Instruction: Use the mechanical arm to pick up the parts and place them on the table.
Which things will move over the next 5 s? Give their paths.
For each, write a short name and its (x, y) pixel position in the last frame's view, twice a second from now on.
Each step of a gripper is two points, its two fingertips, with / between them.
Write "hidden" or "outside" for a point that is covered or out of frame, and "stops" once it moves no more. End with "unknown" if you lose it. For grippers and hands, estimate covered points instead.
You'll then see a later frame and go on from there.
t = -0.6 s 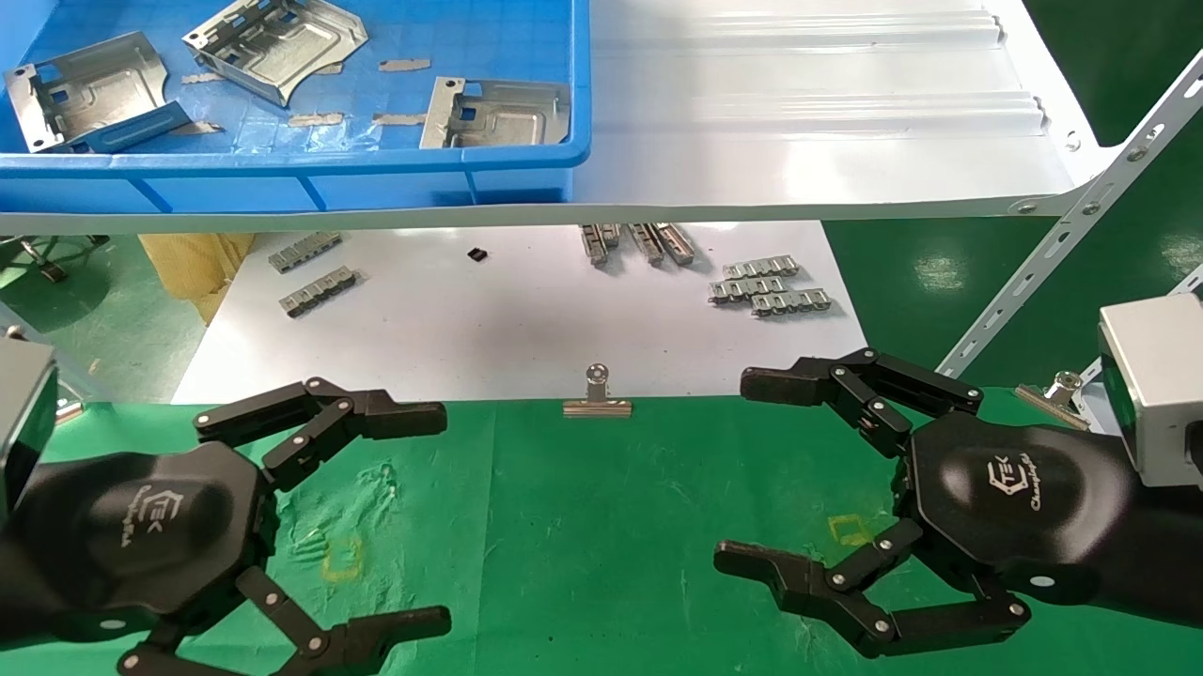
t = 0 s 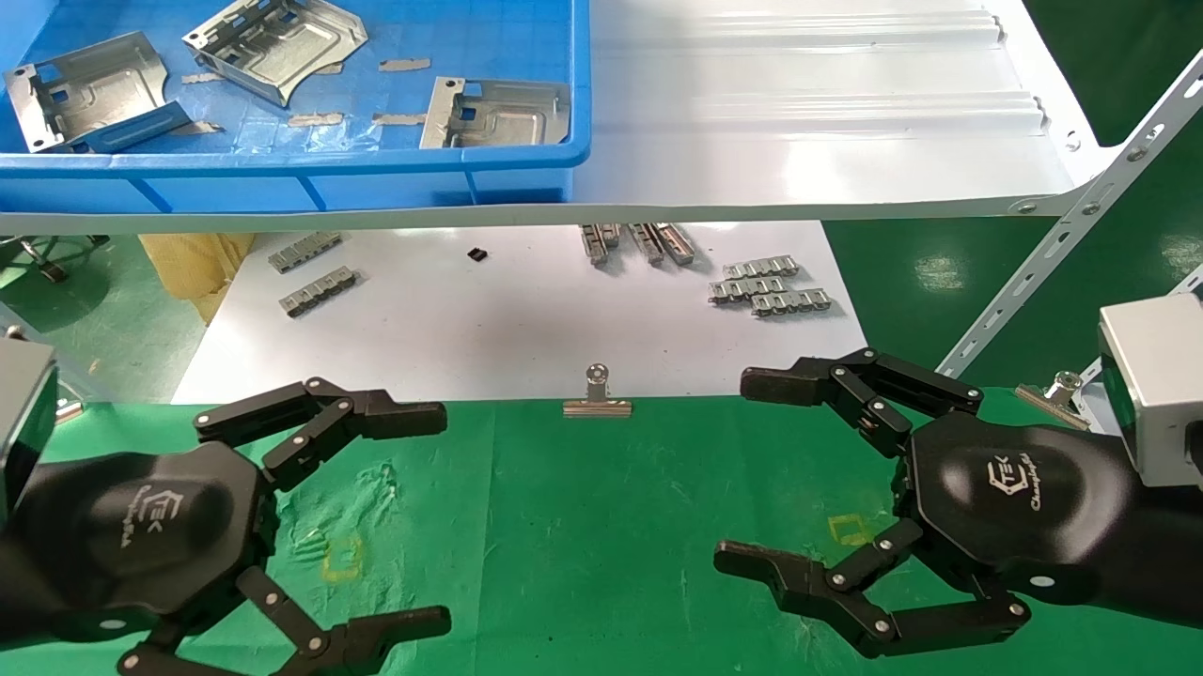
robot's left gripper: (469, 603)/(463, 435) (469, 603)/(463, 435) (469, 603)/(463, 435) (469, 603)/(463, 435) (469, 601)/(463, 434) (457, 365)/(430, 239) (416, 14)/outside outside (299, 13)/outside (301, 26)/outside (281, 14)/(253, 1)
robot's right gripper: (823, 523)/(824, 386) (823, 523)/(824, 386) (823, 523)/(824, 386) (821, 520)/(823, 387) (809, 502)/(811, 397) (795, 469)/(797, 420) (792, 449)/(792, 437) (792, 447)/(792, 440) (792, 454)/(793, 433) (798, 480)/(801, 412) (814, 510)/(816, 392)

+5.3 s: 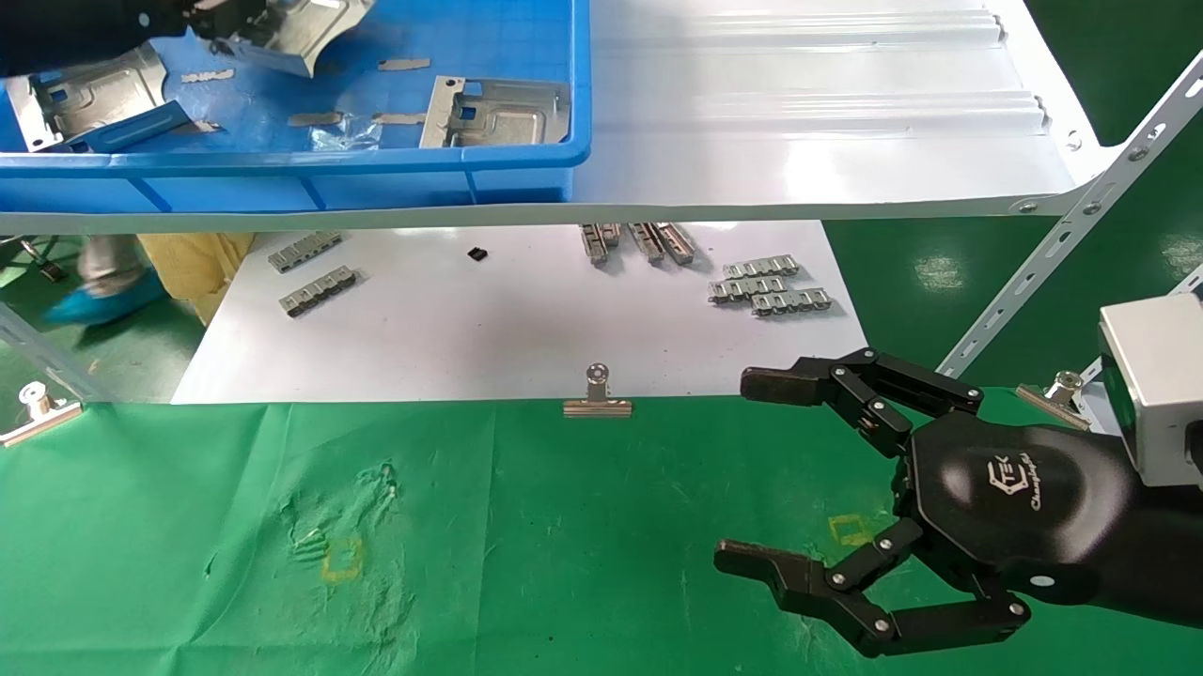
stamped silver metal bracket: (288, 13) (337, 4) (371, 66) (352, 266) (319, 463) (318, 536) (331, 552) stops
robot's left gripper: outside outside outside (375, 204)/(371, 187) (353, 417)/(354, 404) (355, 496)/(357, 483) (360, 487)/(362, 466) (369, 453)/(366, 402) (382, 466)/(373, 385) (419, 469)/(405, 373) (446, 481)/(430, 374)

